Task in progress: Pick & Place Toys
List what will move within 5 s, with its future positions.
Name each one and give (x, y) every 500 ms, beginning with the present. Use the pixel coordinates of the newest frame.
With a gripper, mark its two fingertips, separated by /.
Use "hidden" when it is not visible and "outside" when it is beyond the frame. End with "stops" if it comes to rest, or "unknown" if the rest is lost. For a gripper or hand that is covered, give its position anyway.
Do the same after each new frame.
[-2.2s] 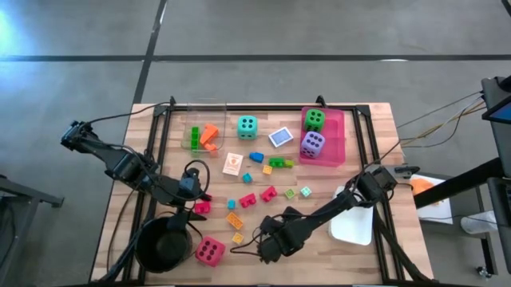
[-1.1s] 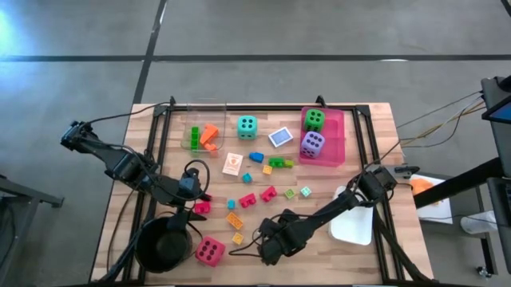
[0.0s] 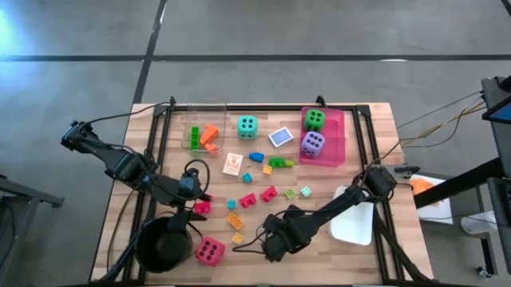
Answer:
purple and white card box: hidden (293, 208) (302, 206) (317, 204) (332, 201) (338, 205) (340, 208) (341, 212) (341, 215) stops
robot's right gripper: (275, 236)/(283, 223) (284, 224)/(294, 214) (301, 209)/(313, 203) (317, 201)/(331, 197) (328, 203)/(343, 201) (339, 212)/(354, 210) (337, 214)/(352, 212) (339, 217)/(353, 214) (337, 219)/(351, 215) stops

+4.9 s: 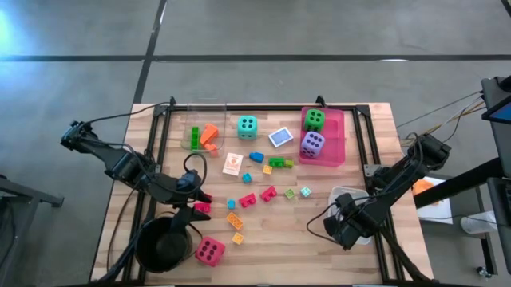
robot's left gripper: (212, 202)/(210, 219) (211, 202)/(211, 219) (215, 194)/(218, 208) (221, 193)/(229, 203) (228, 193)/(238, 203) (239, 190)/(246, 204) (241, 184)/(247, 199) (245, 189)/(250, 203) (245, 191)/(249, 204) (247, 198)/(248, 200) (250, 197)/(250, 198)
robot's right gripper: (335, 222)/(352, 215) (335, 223)/(352, 215) (338, 222)/(355, 211) (330, 211)/(346, 201) (327, 210)/(340, 195) (326, 199)/(336, 184) (313, 189)/(322, 175) (313, 187)/(321, 172) stops

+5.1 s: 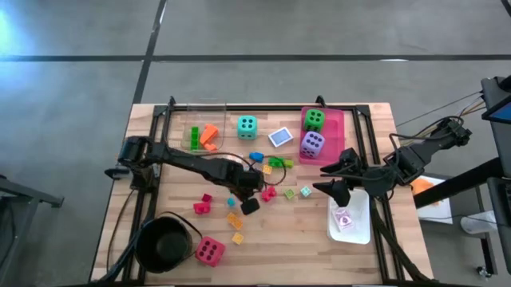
robot's left gripper: (251, 194)/(251, 194) (234, 143)/(234, 143) (206, 132)/(206, 132) (204, 137)/(205, 137) (203, 141)/(204, 141) (203, 142)/(204, 142) (201, 143)/(207, 144) (197, 144)/(211, 147) (199, 141)/(213, 145) (198, 151)/(212, 156) (203, 155)/(216, 163)

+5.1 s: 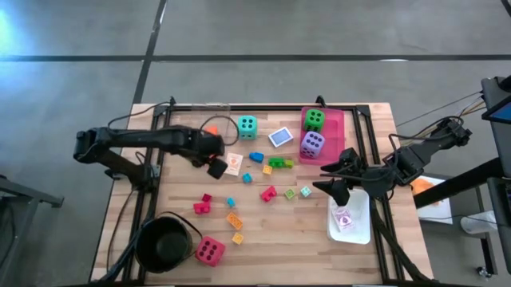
robot's left gripper: (203, 160)/(216, 169) (200, 185)/(214, 193) (201, 192)/(214, 198) (202, 195)/(215, 202) (206, 197)/(212, 200) (205, 198)/(213, 203) (206, 199)/(211, 202) (212, 197)/(218, 201) (219, 174)/(224, 179) (218, 139)/(223, 143) (198, 139)/(203, 141)

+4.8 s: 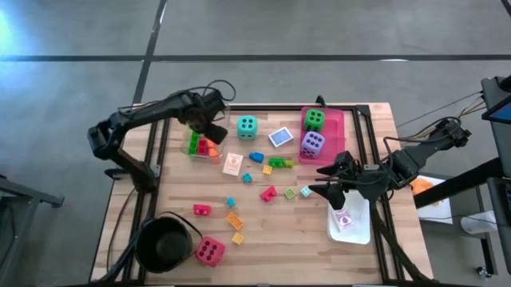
robot's left gripper: (205, 132)/(211, 135) (196, 144)/(202, 147) (200, 146)/(206, 148) (200, 144)/(206, 146) (196, 151)/(202, 152) (198, 151)/(204, 152) (195, 151)/(208, 155) (196, 145)/(211, 150) (209, 151)/(220, 162) (212, 189)/(214, 207) (206, 197)/(209, 215)

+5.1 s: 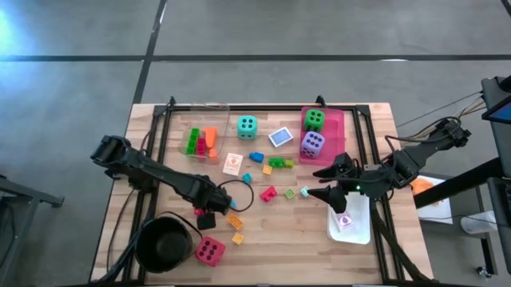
pink toy brick: (202, 210) (202, 210) (202, 210) hidden hidden hidden hidden hidden hidden (200, 140) (200, 140)
robot's left gripper: (207, 198)/(209, 215) (208, 200)/(207, 218) (204, 198)/(202, 215) (205, 202)/(204, 210) (205, 200)/(205, 208) (209, 190)/(213, 197) (218, 142)/(225, 147) (195, 128)/(202, 130) (197, 133)/(204, 135) (198, 140)/(205, 142) (199, 140)/(206, 142)
robot's right gripper: (308, 192)/(313, 175) (307, 190)/(312, 174) (303, 193)/(309, 177) (302, 194)/(308, 178) (302, 193)/(309, 178) (301, 191)/(309, 176) (301, 185)/(310, 171) (301, 177)/(311, 166) (299, 170)/(310, 160) stops

